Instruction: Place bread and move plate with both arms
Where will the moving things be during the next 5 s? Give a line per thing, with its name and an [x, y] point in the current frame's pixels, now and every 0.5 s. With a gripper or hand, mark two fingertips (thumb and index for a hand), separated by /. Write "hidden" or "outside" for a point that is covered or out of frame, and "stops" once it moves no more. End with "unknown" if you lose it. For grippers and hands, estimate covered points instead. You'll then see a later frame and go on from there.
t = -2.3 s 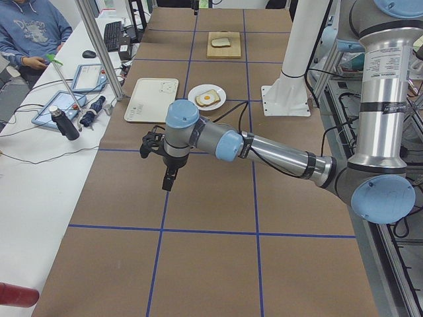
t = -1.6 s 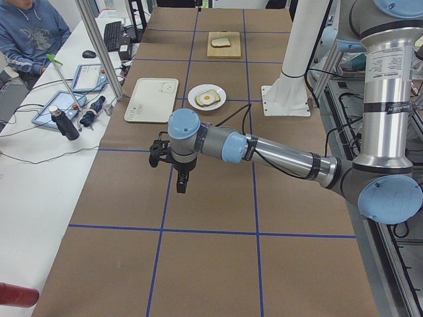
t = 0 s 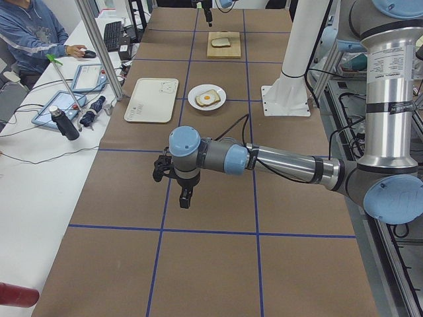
plain bread slice: [221, 42] [221, 42] [221, 42] [221, 42] [221, 42] [221, 42] [220, 43] [211, 44] [200, 44] [201, 56] [205, 71]
human hand on the left: [85, 48]/[87, 53] [87, 48]/[91, 53] [89, 49]/[94, 53] [90, 49]/[96, 53] [90, 49]/[95, 53] [90, 49]/[95, 53] [87, 35]/[93, 36] [97, 29]/[103, 30] [111, 26]/[118, 28] [107, 32]/[115, 34] [100, 41]/[106, 44]
robot's left gripper: [187, 205]/[193, 183] [186, 203]/[192, 181] [186, 202]/[191, 180] [185, 201]/[191, 180] [185, 201]/[191, 180] [185, 201]/[191, 180] [185, 201]/[191, 179] [184, 199]/[190, 178] stops
robot's right gripper: [213, 30]/[210, 25] [215, 35]/[214, 31] [220, 38]/[218, 35] [222, 41]/[220, 38] [222, 43]/[220, 41] [221, 42]/[221, 42] [221, 41]/[221, 41] [217, 38]/[217, 38] [203, 38]/[203, 38] [199, 53]/[199, 53] [206, 72]/[206, 72]

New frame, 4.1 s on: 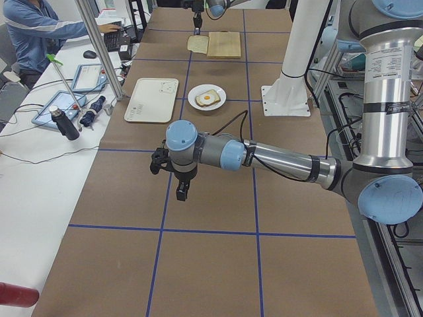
plain bread slice: [198, 44] [202, 59] [206, 74] [209, 87] [208, 89] [207, 92] stops
human hand on the left: [114, 26]/[122, 27] [106, 34]/[113, 36] [98, 43]/[104, 46] [91, 50]/[96, 54] stops
robot's left gripper: [184, 197]/[190, 176] [184, 196]/[190, 175] [184, 196]/[190, 175] [185, 196]/[191, 174] [185, 195]/[191, 174] [185, 193]/[190, 171] [180, 183]/[183, 161] [180, 142]/[180, 124] [200, 117]/[197, 102] [209, 115]/[206, 101] [211, 115]/[208, 102]
robot's right gripper: [201, 39]/[201, 39] [201, 59]/[201, 59] [208, 73]/[208, 73] [209, 81]/[209, 81] [207, 86]/[207, 86] [206, 87]/[206, 87] [206, 84]/[204, 83] [197, 65]/[197, 64] [193, 50]/[194, 48] [195, 41]/[195, 39] [196, 41]/[196, 38]

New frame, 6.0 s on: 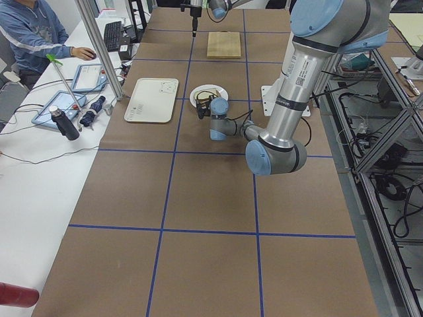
plain bread slice: [206, 94] [206, 94] [201, 90] [186, 81] [166, 84] [154, 88] [149, 93] stops
white round plate: [209, 97] [209, 96] [205, 92] [190, 84] [171, 86] [158, 90] [153, 95] stops
toast with fried egg: [210, 99] [209, 98] [205, 93] [190, 86] [170, 88] [158, 92] [153, 96] stops
human hand on the left: [91, 50]/[96, 54] [91, 50]/[96, 54] [91, 50]/[96, 53] [91, 50]/[96, 53] [91, 50]/[96, 53] [91, 50]/[96, 53] [91, 49]/[96, 53] [87, 45]/[92, 48] [83, 40]/[88, 43] [79, 36]/[84, 38] [75, 38]/[81, 39]
robot's left gripper: [213, 112]/[211, 104] [213, 107]/[213, 105] [212, 102]/[211, 101] [198, 93]/[198, 92] [179, 94]/[179, 93] [168, 95]/[167, 94] [166, 98]/[166, 97] [175, 99]/[169, 91] [185, 105]/[176, 92] [182, 120]/[176, 104] [166, 148]/[168, 132]
robot's right gripper: [196, 40]/[196, 38] [196, 40]/[196, 37] [196, 39]/[196, 36] [198, 35]/[198, 33] [203, 33]/[204, 30] [206, 32]/[206, 29] [206, 32]/[206, 29] [206, 32]/[206, 29] [205, 31]/[206, 28] [204, 29]/[205, 26] [199, 21]/[199, 17]

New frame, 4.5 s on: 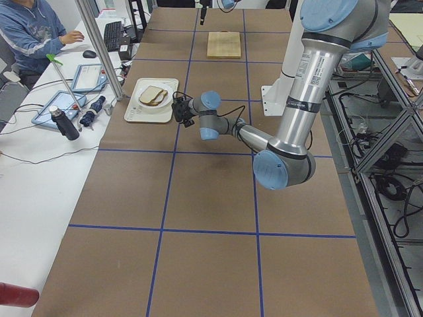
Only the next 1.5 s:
human hand on the left: [79, 36]/[84, 38] [75, 38]/[81, 40] [72, 40]/[78, 41] [68, 42]/[74, 43]
human hand on the right: [77, 34]/[83, 35] [73, 36]/[80, 37] [70, 38]/[77, 39] [67, 41]/[73, 41]
robot's left gripper: [181, 122]/[176, 106] [165, 151]/[167, 135] [160, 182]/[169, 166] [169, 200]/[180, 182]
robot's right gripper: [203, 28]/[204, 26] [199, 20]/[199, 16] [203, 17]/[202, 12] [205, 21]/[204, 15]

